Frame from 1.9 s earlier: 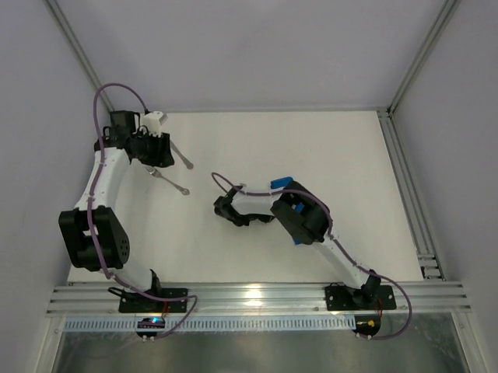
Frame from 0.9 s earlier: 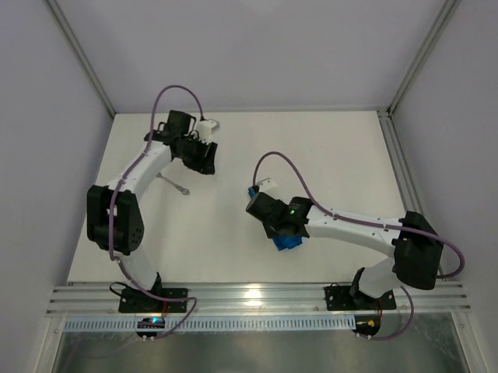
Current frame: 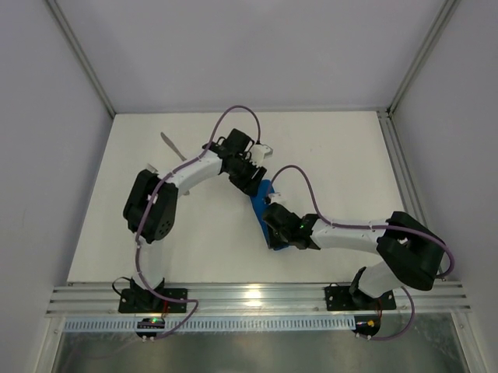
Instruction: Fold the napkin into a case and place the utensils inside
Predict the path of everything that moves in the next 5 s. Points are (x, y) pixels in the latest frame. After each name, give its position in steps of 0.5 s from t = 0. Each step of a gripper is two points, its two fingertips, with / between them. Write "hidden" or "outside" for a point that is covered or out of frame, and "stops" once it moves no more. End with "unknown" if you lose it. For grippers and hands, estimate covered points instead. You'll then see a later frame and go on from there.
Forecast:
silver fork: (168, 180) (168, 180) (168, 180) (168, 180) (168, 180) (168, 180) (168, 180) (171, 181) (182, 185) (196, 184) (204, 181)
robot's left gripper: (247, 188)/(256, 195) (247, 189)/(251, 193) (246, 189)/(250, 192) (244, 177)/(252, 184) (165, 139)/(181, 144) (156, 176)/(165, 184) (162, 171)/(164, 184) (166, 180)/(166, 185) (181, 189)/(181, 189) (201, 187)/(201, 187) (206, 181)/(206, 181)
robot's right gripper: (269, 240)/(269, 240) (269, 240)/(269, 240) (276, 235)/(276, 235) (281, 236)/(281, 236) (274, 209)/(283, 207) (271, 213)/(279, 211) (265, 217)/(273, 215) (266, 217)/(274, 214) (268, 215)/(276, 213) (263, 213)/(271, 211) (209, 206)/(224, 202)

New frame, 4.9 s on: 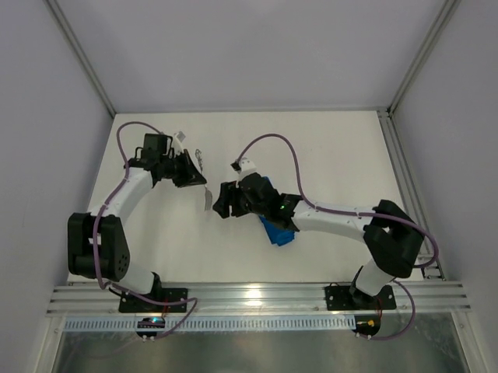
silver fork: (204, 180) (204, 183) (206, 186) (231, 201) (249, 213) (267, 227) (281, 229) (282, 228) (280, 221) (276, 210) (274, 203)
robot's left gripper: (206, 182)/(206, 182) (206, 183)/(206, 183) (206, 186)/(208, 185) (201, 172)/(212, 177) (216, 182)/(211, 210) (227, 179)/(230, 193) (240, 176)/(247, 184) (245, 179)/(249, 184) (247, 182)/(249, 184) stops
robot's right gripper: (215, 207)/(230, 203) (204, 200)/(213, 198) (211, 202)/(211, 202) (242, 222)/(242, 222) (252, 227)/(252, 227) (278, 248)/(278, 248) (284, 246)/(284, 246) (284, 244)/(285, 245) (283, 236)/(283, 236) (278, 224)/(279, 224) (276, 220)/(276, 220)

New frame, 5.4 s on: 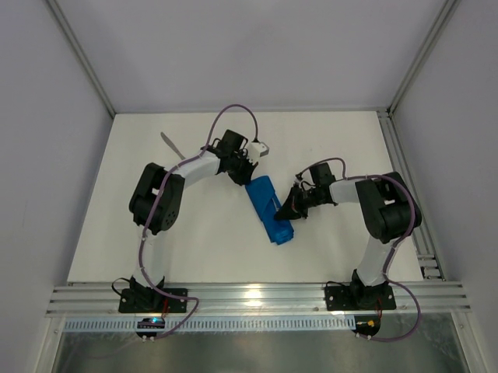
silver table knife: (177, 151) (177, 151) (177, 151) (177, 151) (178, 151) (179, 150) (180, 149) (189, 166) (198, 191) (202, 209) (209, 220)
robot's left gripper: (250, 184)/(250, 184) (250, 184)/(250, 184) (250, 184)/(250, 184) (243, 171)/(249, 177) (179, 120)/(193, 125) (176, 152)/(191, 155) (180, 155)/(190, 155) (188, 163)/(188, 163) (192, 199)/(192, 199) (195, 212)/(195, 212) (202, 227)/(202, 227)
robot's right gripper: (275, 218)/(275, 218) (274, 212)/(282, 217) (276, 211)/(292, 215) (280, 194)/(298, 194) (293, 192)/(311, 193) (296, 202)/(314, 202) (296, 201)/(314, 202) (298, 197)/(316, 198) (294, 198)/(311, 196) (269, 197)/(282, 188) (227, 237)/(231, 217)

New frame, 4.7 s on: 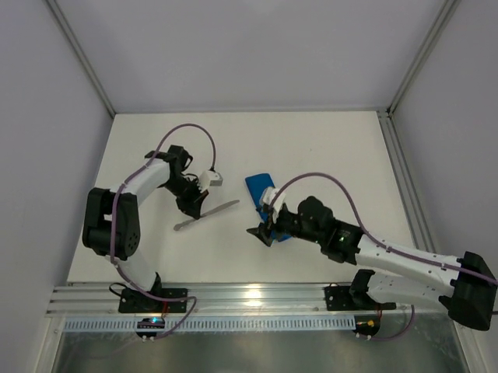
silver table knife: (207, 214) (210, 226) (211, 227) (212, 230) (212, 231) (214, 247) (214, 260) (214, 260) (214, 256) (216, 248) (221, 239)
robot's left gripper: (199, 218)/(199, 218) (202, 230)/(202, 230) (202, 230)/(202, 230) (203, 232)/(203, 232) (204, 231)/(204, 231) (204, 230)/(204, 230) (204, 226)/(204, 235) (187, 250)/(187, 274) (192, 251)/(192, 254) (197, 248)/(197, 248) (206, 236)/(206, 236)
robot's right gripper: (247, 228)/(256, 209) (222, 234)/(222, 219) (244, 213)/(246, 194) (240, 202)/(243, 193) (223, 222)/(225, 217) (219, 230)/(220, 228) (221, 232)/(222, 231) (233, 223)/(235, 222) (240, 219)/(242, 217) (243, 224)/(247, 222) (220, 231)/(226, 228)

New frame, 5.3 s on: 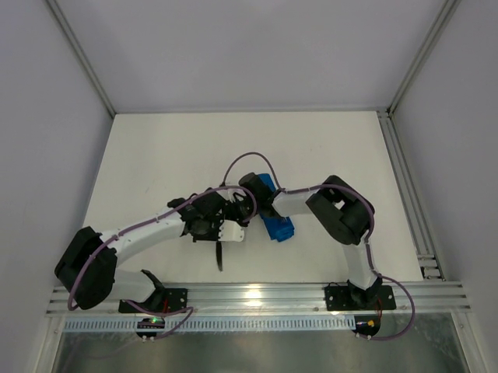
silver table knife: (219, 234) (210, 229) (212, 226) (217, 232) (222, 237) (216, 241) (212, 243) (215, 243) (227, 246) (238, 246) (241, 246)
robot's left gripper: (207, 234)/(207, 234) (203, 228)/(204, 233) (195, 217)/(197, 221) (189, 223)/(192, 226) (173, 216)/(177, 218) (173, 218)/(176, 220) (164, 216)/(169, 218) stops
robot's right gripper: (218, 237)/(222, 235) (223, 236)/(226, 236) (222, 218)/(227, 218) (222, 205)/(230, 204) (218, 230)/(228, 224) (221, 234)/(231, 226) (205, 230)/(220, 221) (208, 239)/(217, 234) (220, 239)/(220, 239) (235, 239)/(235, 239) (236, 239)/(236, 239)

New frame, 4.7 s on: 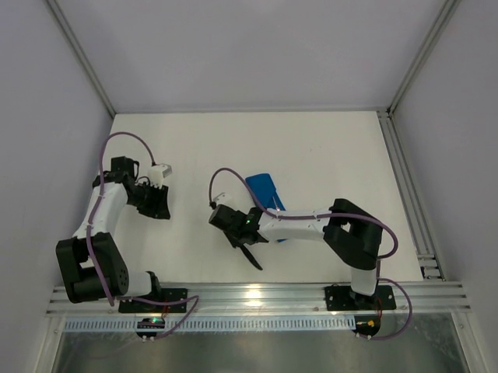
silver table knife: (241, 246) (241, 246) (239, 247) (247, 248) (259, 244) (276, 237) (287, 237) (278, 229) (274, 221) (271, 214) (269, 213)
robot's right gripper: (236, 238)/(236, 238) (232, 241)/(237, 236) (228, 239)/(232, 236) (239, 238)/(239, 238) (247, 235)/(247, 235) (274, 220)/(274, 220) (282, 226)/(282, 226) (270, 216)/(271, 216) (266, 204)/(266, 204) (263, 202)/(270, 199) (284, 239)/(288, 237)

